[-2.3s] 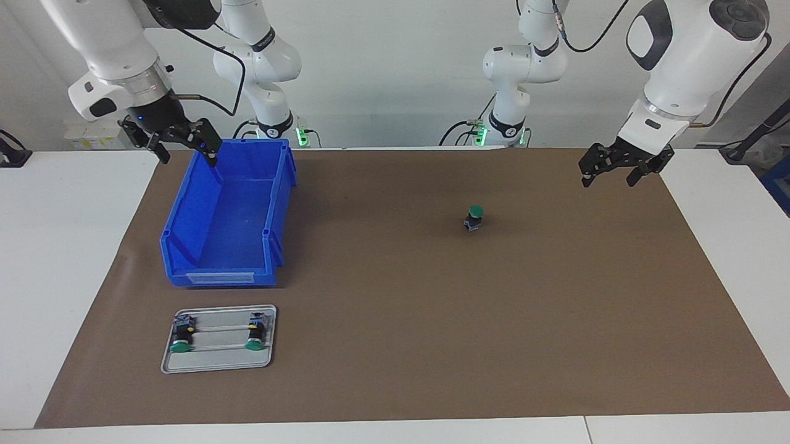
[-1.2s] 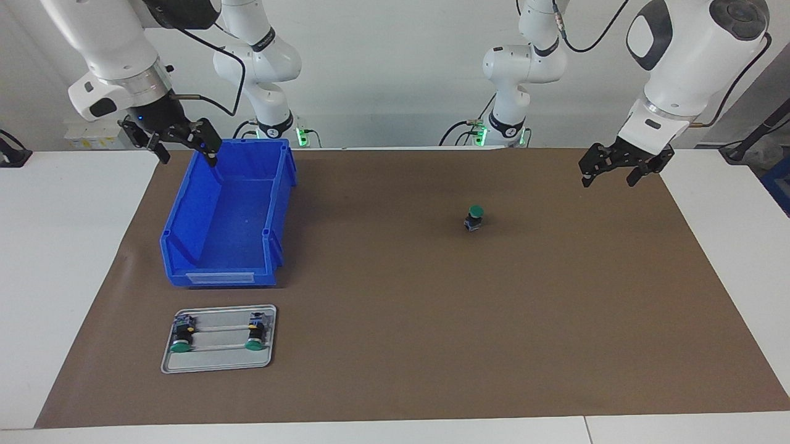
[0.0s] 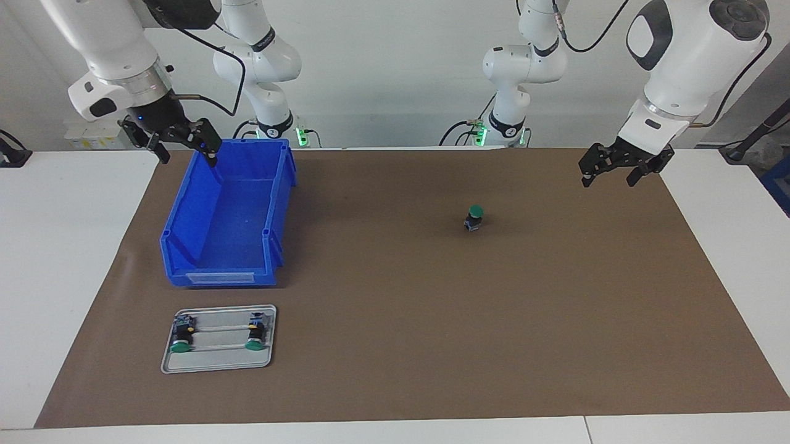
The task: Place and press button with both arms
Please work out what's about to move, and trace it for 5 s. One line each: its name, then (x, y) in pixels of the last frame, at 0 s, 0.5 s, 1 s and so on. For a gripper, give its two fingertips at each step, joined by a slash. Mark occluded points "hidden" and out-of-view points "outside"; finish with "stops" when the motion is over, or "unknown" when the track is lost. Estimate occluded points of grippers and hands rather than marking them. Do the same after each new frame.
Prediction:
robot's right gripper: (168, 160)/(212, 163) (168, 160)/(212, 163) (168, 160)/(212, 163) (176, 156)/(220, 158) (268, 168)/(311, 170) (353, 183)/(393, 184) (416, 201)/(454, 202) (444, 208)/(479, 206) (448, 214)/(483, 211) (458, 213)/(491, 209) (462, 214)/(492, 210)

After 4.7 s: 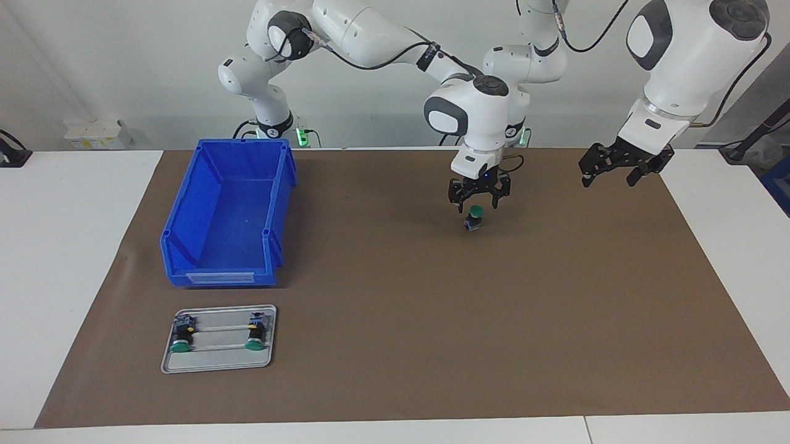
green push button: (474, 218) (474, 218) (474, 218) (475, 218) (474, 221) (430, 217) (352, 222) (273, 228) (231, 236) (225, 246) (220, 256)
robot's right gripper: (462, 212)/(494, 208) (461, 214)/(491, 210) (465, 214)/(486, 211) (471, 215)/(485, 213) (469, 217)/(483, 215) (427, 213)/(443, 213) (360, 210)/(376, 213) (270, 215)/(287, 217) (211, 233)/(227, 234) (217, 255)/(231, 258) (216, 251)/(230, 254)

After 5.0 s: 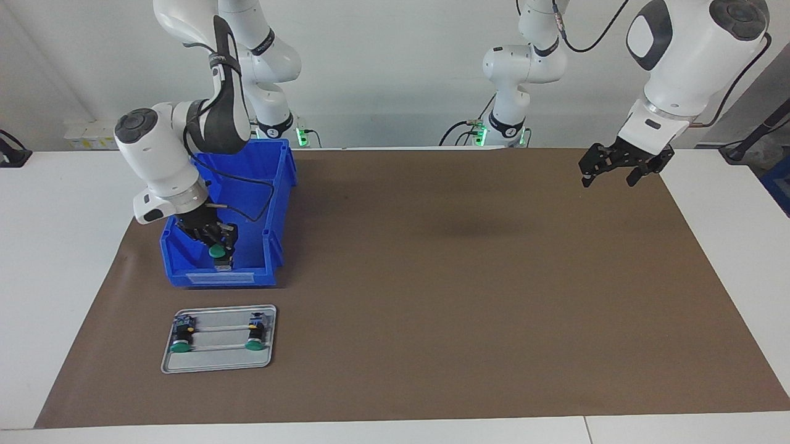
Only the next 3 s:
robot's right gripper: (217, 250)/(231, 253) (220, 238)/(234, 240) (222, 245)/(236, 247) (216, 243)/(241, 249) (206, 231)/(238, 236) (187, 198)/(227, 202) (176, 177)/(220, 181)

